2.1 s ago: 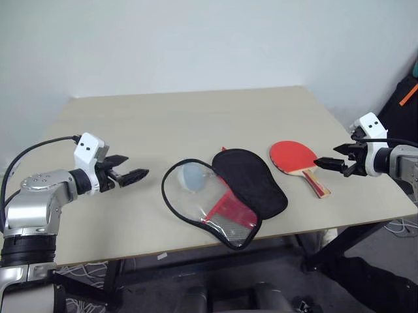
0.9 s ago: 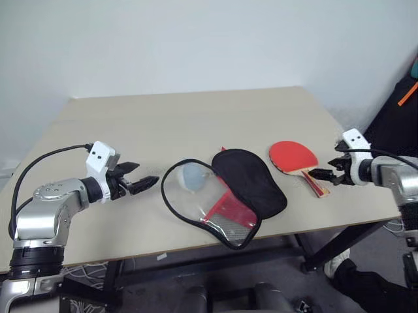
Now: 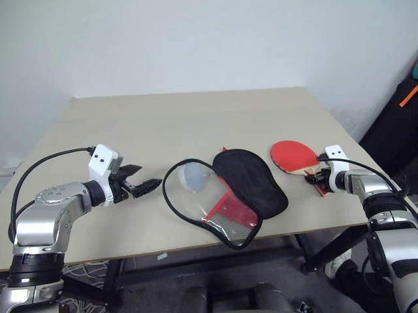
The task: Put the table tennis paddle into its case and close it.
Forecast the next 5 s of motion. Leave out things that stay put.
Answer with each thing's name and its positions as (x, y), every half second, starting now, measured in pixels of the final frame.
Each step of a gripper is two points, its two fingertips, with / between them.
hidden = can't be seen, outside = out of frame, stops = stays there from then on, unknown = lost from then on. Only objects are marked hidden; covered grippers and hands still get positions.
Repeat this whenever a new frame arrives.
red table tennis paddle: (298, 164) (255, 128) (240, 164) (243, 172) (245, 173) stops
red and black paddle case with clear lid: (224, 195) (224, 195) (224, 195) (224, 195) (224, 195) (227, 194) (237, 189) (252, 181) stops
left gripper: (142, 167)/(162, 180) (144, 164)/(163, 177) (144, 164)/(163, 178) (144, 165)/(163, 179) (139, 169)/(158, 183) (154, 179)/(169, 191) (200, 178)/(209, 186) (239, 176)/(249, 186) (238, 207)/(251, 219) (253, 196)/(258, 197) (254, 197)/(264, 192)
right gripper: (304, 178)/(313, 173) (262, 150)/(272, 145) (249, 183)/(258, 177) (250, 191)/(261, 184) (260, 174)/(276, 163) (288, 138)/(308, 128) (296, 133)/(318, 126) (297, 126)/(320, 121) (292, 131)/(315, 125) (288, 132)/(310, 127) (285, 133)/(307, 128)

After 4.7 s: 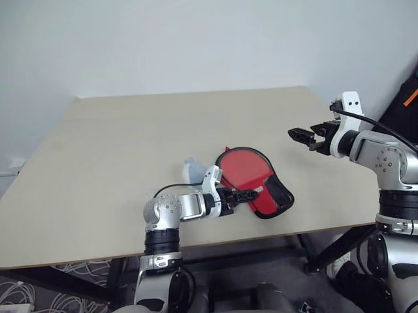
red table tennis paddle: (245, 173) (249, 173) (248, 173) (248, 174) (247, 182) (245, 199) (242, 209) stops
red and black paddle case with clear lid: (253, 181) (255, 181) (255, 181) (254, 182) (254, 191) (249, 210) (246, 222) stops
left gripper: (253, 193)/(259, 194) (255, 199)/(268, 191) (253, 200)/(262, 194) (251, 202)/(256, 198) (247, 213)/(250, 212) (236, 234)/(239, 232) (223, 246)/(230, 243) (214, 243)/(228, 235) (230, 219)/(240, 209) (234, 219)/(244, 209) (237, 218)/(246, 209)
right gripper: (287, 132)/(310, 127) (284, 134)/(306, 130) (283, 135)/(305, 130) (280, 135)/(302, 131) (276, 136)/(297, 132) (272, 138)/(293, 134) (268, 140)/(290, 135) (264, 141)/(285, 136) (253, 142)/(273, 136) (223, 150)/(241, 144) (196, 160)/(214, 152)

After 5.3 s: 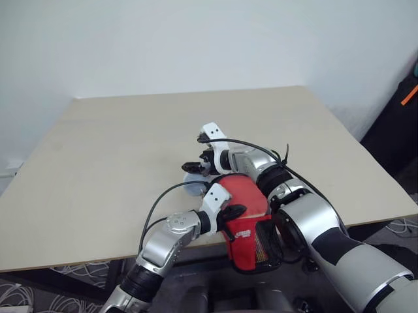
blue and white plush zipper charm: (197, 180) (198, 182) (199, 186) (201, 185) (201, 185) (200, 177) (200, 173) (187, 179) (183, 178) (189, 168) (202, 153)
left gripper: (238, 217)/(247, 208) (238, 217)/(246, 207) (238, 217)/(246, 207) (237, 216)/(245, 207) (238, 216)/(246, 206) (238, 214)/(245, 205) (238, 213)/(245, 203) (238, 212)/(245, 203) (236, 211)/(243, 202) (233, 210)/(240, 200) (233, 210)/(240, 200)
right gripper: (181, 167)/(199, 156) (188, 176)/(204, 164) (195, 187)/(208, 173) (200, 182)/(209, 171) (201, 182)/(208, 176) (200, 173)/(206, 168) (200, 167)/(205, 164) (186, 172)/(193, 168) (182, 170)/(188, 166) (191, 160)/(195, 157) (199, 147)/(203, 144)

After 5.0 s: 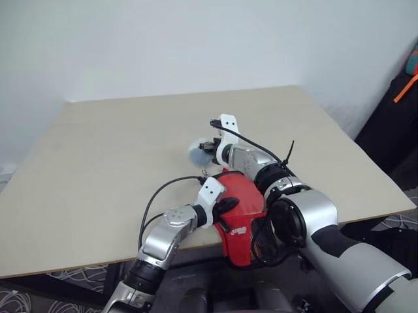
red table tennis paddle: (240, 207) (242, 207) (245, 207) (247, 208) (250, 208) (252, 208) (252, 208) (252, 210) (252, 214) stops
red and black paddle case with clear lid: (243, 218) (244, 218) (247, 219) (249, 219) (251, 220) (252, 220) (251, 221) (251, 222) (248, 225) stops
blue and white plush zipper charm: (202, 153) (232, 148) (253, 153) (272, 161) (289, 169) (294, 181) (291, 202) (292, 228) (287, 237) (283, 244) (276, 255)
left gripper: (233, 210)/(240, 200) (233, 210)/(240, 200) (234, 209)/(241, 199) (235, 208)/(242, 198) (236, 207)/(243, 197) (236, 207)/(244, 197) (237, 207)/(244, 197) (238, 207)/(245, 197) (240, 207)/(247, 198) (247, 208)/(254, 200) (259, 209)/(266, 206)
right gripper: (199, 147)/(203, 144) (230, 143)/(234, 140) (253, 149)/(257, 146) (274, 157)/(278, 154) (293, 165)/(296, 163) (297, 179)/(300, 176) (296, 202)/(299, 198) (298, 228)/(301, 222) (292, 236)/(295, 229) (286, 242)/(290, 234) (282, 258)/(285, 247)

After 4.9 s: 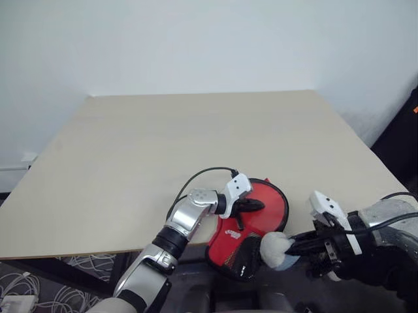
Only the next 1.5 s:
blue and white plush zipper charm: (279, 251) (264, 271) (253, 290) (236, 303)
left gripper: (259, 209)/(265, 205) (262, 208)/(268, 207) (264, 207)/(270, 208) (268, 204)/(271, 209)
right gripper: (285, 252)/(288, 242) (270, 282)/(275, 269) (265, 302)/(270, 289) (254, 311)/(255, 284)

